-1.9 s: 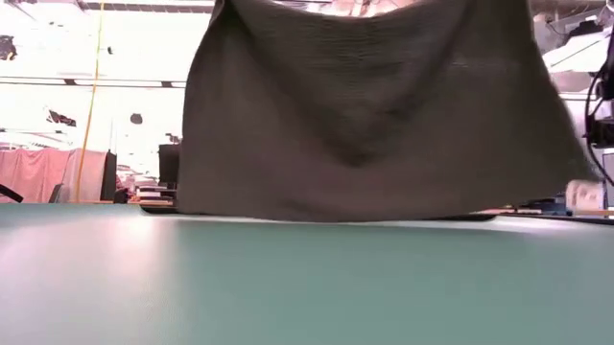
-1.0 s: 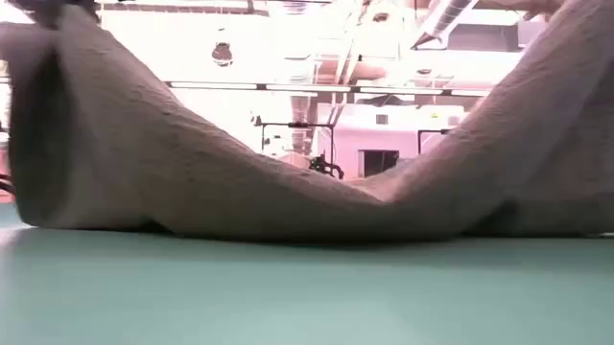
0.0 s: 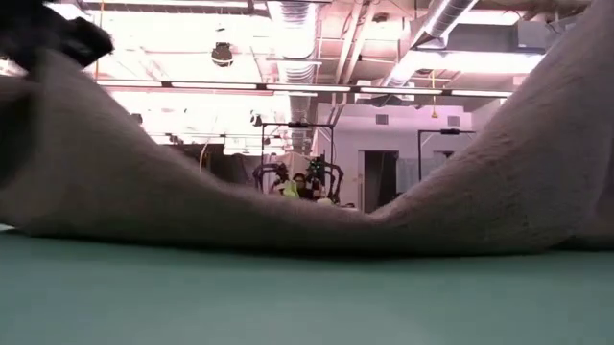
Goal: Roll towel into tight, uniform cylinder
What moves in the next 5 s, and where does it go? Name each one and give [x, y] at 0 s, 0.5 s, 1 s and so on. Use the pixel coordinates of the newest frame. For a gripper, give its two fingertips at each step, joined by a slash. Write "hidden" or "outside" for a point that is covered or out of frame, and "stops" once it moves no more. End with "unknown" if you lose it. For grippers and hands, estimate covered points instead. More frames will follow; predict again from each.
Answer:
gray kitchen towel: [319, 194] [324, 196] [337, 195] [349, 200] [353, 210] [341, 226] [341, 226] [374, 229] [413, 233] [409, 237] [406, 241]
left gripper: [29, 80]/[38, 79] [120, 118]/[127, 117] [141, 131]/[148, 130] [158, 146]/[164, 145] [159, 170]/[167, 171] [155, 175]/[175, 186] [117, 211]/[135, 211] [154, 208]/[161, 208] [210, 149]/[216, 148] [185, 171]/[192, 170] [161, 194]/[167, 193]
right gripper: outside [592, 93]/[600, 96] [579, 108]/[586, 110] [564, 117]/[571, 119] [558, 117]/[566, 121] [539, 105]/[546, 117] [537, 182]/[545, 182] [562, 217]/[579, 220] [448, 123]/[457, 127] [403, 139]/[411, 143] [359, 155]/[366, 159]

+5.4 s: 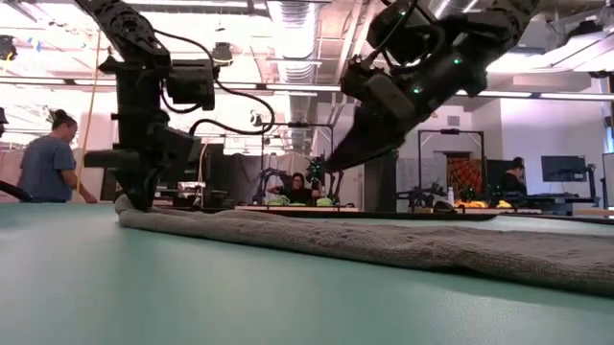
left gripper: [141, 212]/[148, 211] [164, 199]/[179, 195] [181, 206]/[194, 204] [188, 213]/[197, 215] [192, 212]/[200, 213] [202, 206]/[208, 206] [214, 195]/[221, 195] [226, 174]/[233, 173] [219, 185]/[225, 184] [207, 208]/[213, 208] [207, 208]/[213, 208]
right gripper: [323, 168]/[329, 172] [314, 174]/[319, 179] [311, 177]/[317, 183] [312, 178]/[318, 184] [314, 178]/[319, 184] [317, 181]/[323, 186] [330, 194]/[337, 200] [348, 210]/[354, 215] [371, 214]/[378, 219] [386, 219]/[395, 222] [387, 223]/[396, 225]

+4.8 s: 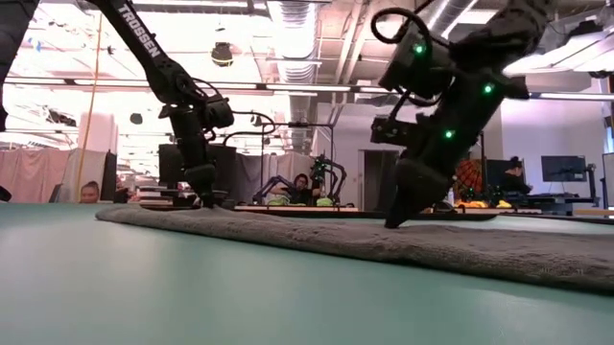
gray kitchen towel: [397, 244] [397, 243] [397, 243] [397, 243] [397, 243] [395, 240] [390, 237] [386, 233] stops
left gripper: [207, 208]/[213, 208] [207, 208]/[213, 208] [208, 208]/[215, 208] [209, 208]/[216, 208] [210, 207]/[216, 207] [210, 207]/[217, 207] [210, 208]/[219, 207] [209, 208]/[220, 207] [231, 207]/[242, 207] [253, 205]/[264, 207] [249, 216]/[260, 219]
right gripper: [385, 225]/[394, 228] [390, 219]/[399, 221] [391, 214]/[400, 217] [374, 217]/[382, 220] [356, 220]/[365, 224] [355, 220]/[365, 224] [365, 218]/[376, 221] [374, 216]/[388, 218] [380, 200]/[390, 204] [386, 185]/[393, 190] [383, 157]/[390, 164]

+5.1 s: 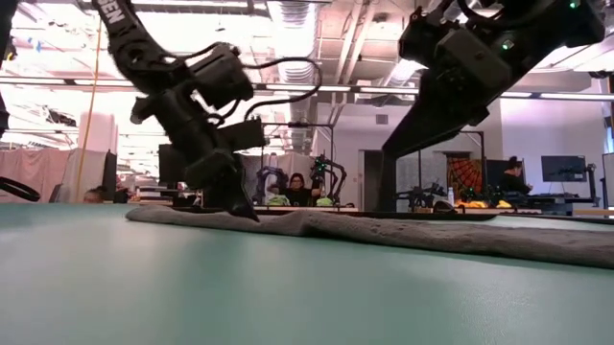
gray kitchen towel: [386, 233] [386, 234] [376, 236] [376, 236] [386, 237] [405, 243] [408, 252] [400, 260] [391, 269] [349, 274] [306, 279]
left gripper: [248, 218]/[259, 222] [239, 218]/[249, 221] [190, 216]/[200, 215] [196, 197]/[205, 197] [207, 213]/[216, 212] [245, 196]/[253, 195] [242, 193]/[252, 192] [205, 212]/[219, 211] [169, 231]/[186, 229] outside outside
right gripper: [382, 150]/[390, 159] [377, 146]/[389, 159] [449, 234]/[466, 236] [501, 238]/[535, 239] [513, 237]/[543, 237] [489, 197]/[506, 203] outside outside outside outside outside

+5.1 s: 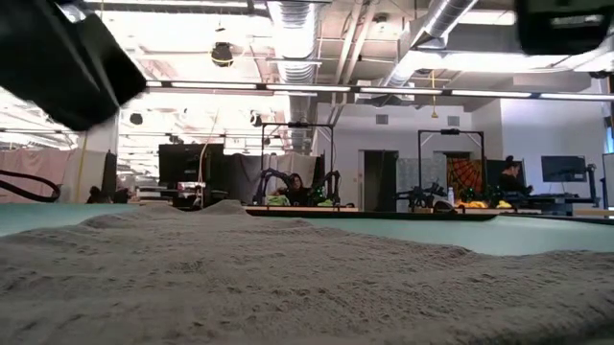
gray kitchen towel: [297, 280] [297, 280] [297, 280] [284, 256] [271, 233] [300, 244] [312, 252] [302, 249] [289, 246] [268, 238] [248, 231]
right gripper: outside [522, 187]/[612, 192] [572, 269]/[612, 283] [559, 253]/[591, 265] [546, 236]/[569, 247] [584, 202]/[604, 215] [579, 198]/[609, 214] [560, 192]/[592, 207] [535, 187]/[565, 200] [487, 193]/[513, 206] [439, 200]/[461, 211]

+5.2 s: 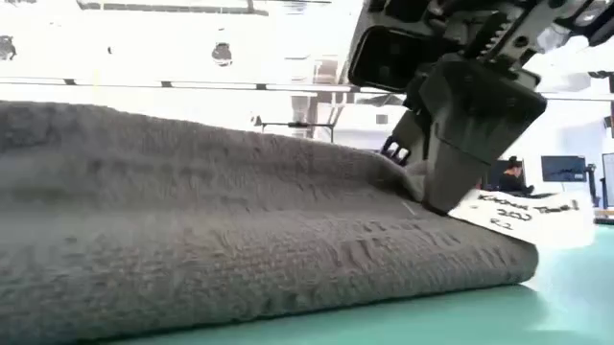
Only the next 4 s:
gray kitchen towel: [240, 228] [240, 250] [245, 259] [251, 272] [256, 275] [253, 275] [240, 272] [226, 269] [217, 265]
left gripper: outside outside [238, 223]/[255, 205] [240, 273]/[254, 258] [234, 278]/[249, 260] [230, 280]/[246, 262] outside outside [119, 81]/[134, 74]
right gripper: [420, 202]/[440, 214] [401, 216]/[417, 225] [422, 223]/[440, 231] [393, 125]/[427, 165] [447, 120]/[492, 126] [454, 211]/[533, 237] [453, 231]/[514, 267] [449, 247]/[494, 290] [430, 244]/[468, 286]

